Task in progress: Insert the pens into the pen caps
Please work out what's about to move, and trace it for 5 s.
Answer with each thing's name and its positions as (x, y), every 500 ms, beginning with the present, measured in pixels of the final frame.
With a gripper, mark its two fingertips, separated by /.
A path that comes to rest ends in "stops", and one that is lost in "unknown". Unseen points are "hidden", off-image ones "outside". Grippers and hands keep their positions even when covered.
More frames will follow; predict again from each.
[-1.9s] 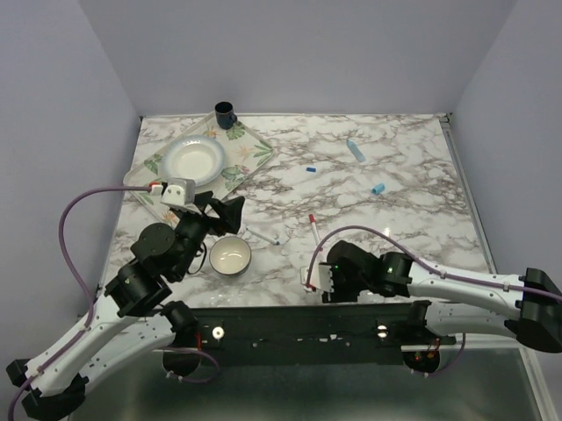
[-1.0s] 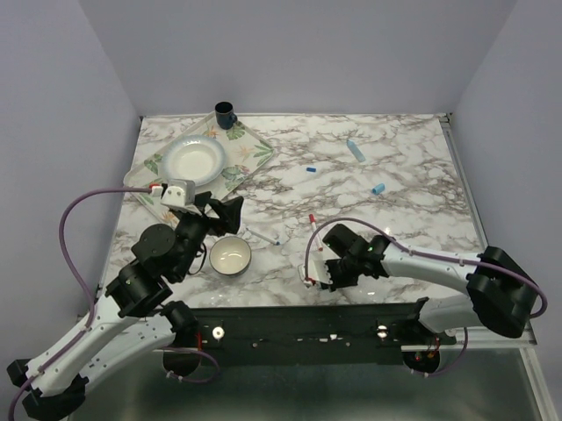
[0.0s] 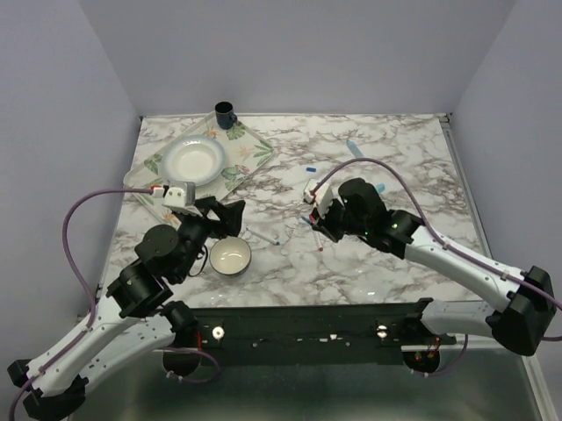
blue pen: (315, 226) (309, 221) (305, 213) (304, 209) (303, 209) (302, 209) (296, 204) (273, 180) (267, 184) stops
robot's left gripper: (216, 197)/(244, 200) (253, 203)/(274, 213) (283, 210)/(298, 223) (298, 212)/(311, 225) (308, 214)/(316, 226) (314, 222)/(314, 222) (306, 218)/(306, 218) (277, 192)/(277, 192) (274, 193)/(274, 193) stops
robot's right gripper: (313, 225)/(313, 225) (307, 208)/(307, 208) (304, 205)/(304, 205) (304, 204)/(304, 204) (303, 202)/(303, 202) (302, 201)/(302, 201) (303, 203)/(313, 196) (359, 203)/(376, 212) (381, 198)/(386, 205) (389, 204)/(390, 213) (392, 201)/(392, 212)

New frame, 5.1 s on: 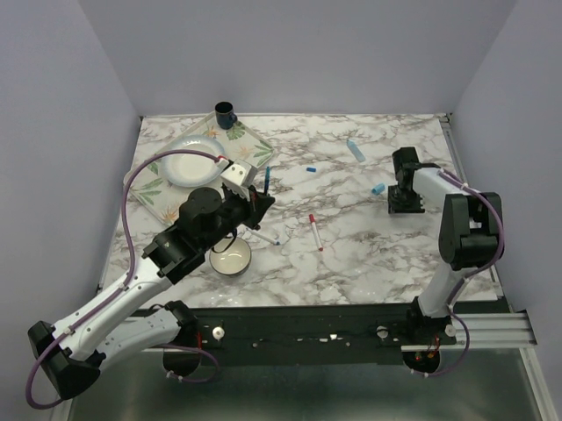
robot's right gripper: (391, 202)/(391, 212) (383, 209)/(384, 215) (385, 217)/(389, 224) (382, 209)/(386, 216) (385, 206)/(391, 210) (386, 214)/(392, 216) (375, 223)/(382, 225) (371, 224)/(384, 225) (371, 228)/(377, 224) (376, 232)/(381, 226) (379, 227)/(380, 226)

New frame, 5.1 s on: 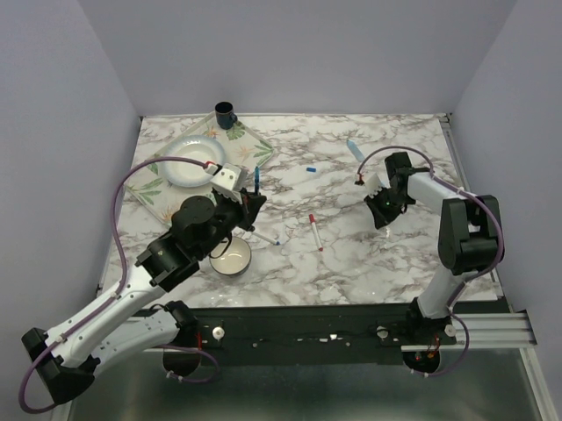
blue pen: (256, 186) (277, 196) (296, 207) (307, 216) (307, 217) (308, 219) (308, 221) (307, 219) (303, 213) stops
clear pen cap: (386, 231) (362, 208) (337, 187) (319, 178) (315, 183) (315, 189) (316, 195) (313, 196) (307, 191) stops
robot's left gripper: (264, 195)/(264, 195) (272, 200)/(272, 200) (307, 224)/(307, 224) (313, 230)/(313, 230) (313, 231)/(313, 231) (313, 231)/(313, 231) (312, 233)/(312, 233) (311, 236)/(311, 236) (308, 227)/(308, 227) stops
robot's right gripper: (377, 225)/(378, 224) (362, 191)/(364, 191) (336, 172)/(337, 172) (317, 168)/(318, 168) (319, 174)/(319, 174) (316, 179)/(316, 179) (314, 189)/(315, 188) (312, 196)/(313, 195) (301, 209)/(312, 202) (300, 187)/(310, 178) (294, 184)/(299, 180)

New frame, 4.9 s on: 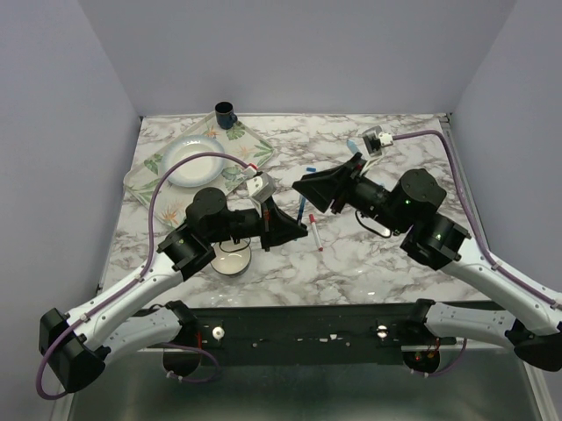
blue pen: (300, 212) (299, 217) (297, 222) (295, 223) (288, 212) (282, 201) (280, 198) (296, 220) hidden (313, 238) (313, 238)
clear pen cap: (305, 190) hidden hidden hidden hidden hidden (280, 176) (296, 199) hidden (311, 225) (311, 225)
robot's left gripper: (308, 230)/(308, 230) (308, 236)/(308, 236) (305, 238)/(305, 238) (298, 241)/(298, 241) (290, 240)/(290, 240) (294, 231)/(294, 231) (285, 205)/(285, 205) (302, 234)/(302, 234) (307, 242)/(308, 242) (305, 247)/(312, 245) (288, 230)/(300, 225)
robot's right gripper: (294, 183)/(301, 177) (297, 192)/(297, 192) (297, 197)/(297, 197) (292, 206)/(292, 206) (287, 206)/(287, 206) (295, 195)/(298, 195) (310, 218)/(331, 211) (344, 246)/(366, 247) (372, 245)/(389, 251) (361, 246)/(383, 251) (364, 246)/(384, 252)

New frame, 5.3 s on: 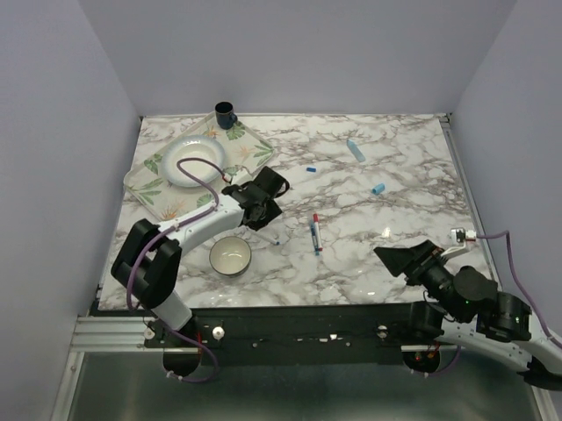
white marker with blue tip: (262, 236) (262, 236) (264, 237) (286, 230) (309, 223) (314, 221) (315, 223) (324, 222) (358, 223) (370, 224) (374, 222)
robot's left gripper: (265, 222)/(275, 214) (261, 233)/(271, 225) (265, 237)/(265, 237) (285, 234)/(285, 234) (314, 217)/(314, 217) (315, 222)/(315, 222) (318, 224)/(318, 224) (317, 222)/(322, 223) (306, 165)/(325, 171) (307, 163)/(322, 166) (308, 152)/(323, 155)
robot's right gripper: (377, 247)/(390, 252) (366, 250)/(382, 255) (361, 250)/(377, 254) (328, 258)/(347, 256) (309, 253)/(321, 246) (307, 246)/(316, 242) (306, 240)/(311, 238) (312, 239)/(312, 239) (347, 237)/(347, 237) (360, 239)/(360, 239) (361, 236)/(361, 236)

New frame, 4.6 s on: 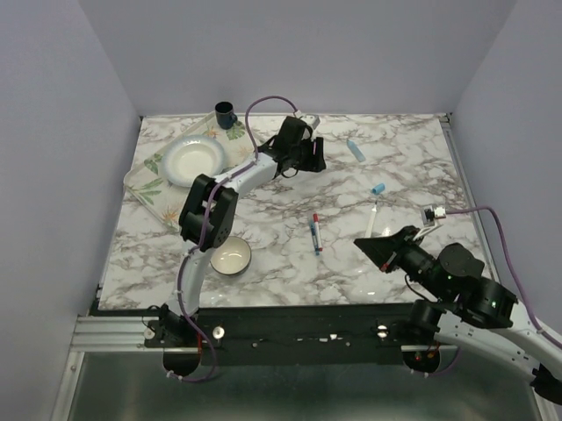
white marker with blue tip: (371, 224) (375, 221) (380, 221) (383, 222) (385, 222) (387, 223) (394, 223) (403, 225) (412, 227) stops
small dark blue pen cap: hidden (311, 169) hidden hidden hidden hidden hidden hidden hidden hidden (284, 250)
robot's left gripper: (308, 163)/(323, 165) (308, 157)/(322, 159) (307, 168)/(320, 170) (311, 171)/(322, 173) (312, 171)/(319, 173) (316, 180)/(316, 180) (312, 188)/(312, 188) (283, 239)/(283, 239) (290, 244)/(286, 256) (297, 198)/(301, 216) (282, 179)/(307, 181)
robot's right gripper: (359, 239)/(359, 239) (362, 236)/(362, 236) (368, 236)/(368, 236) (369, 236)/(369, 236) (369, 236)/(369, 236) (371, 237)/(371, 237) (378, 238)/(378, 238) (388, 239)/(388, 239) (395, 241)/(395, 241) stops

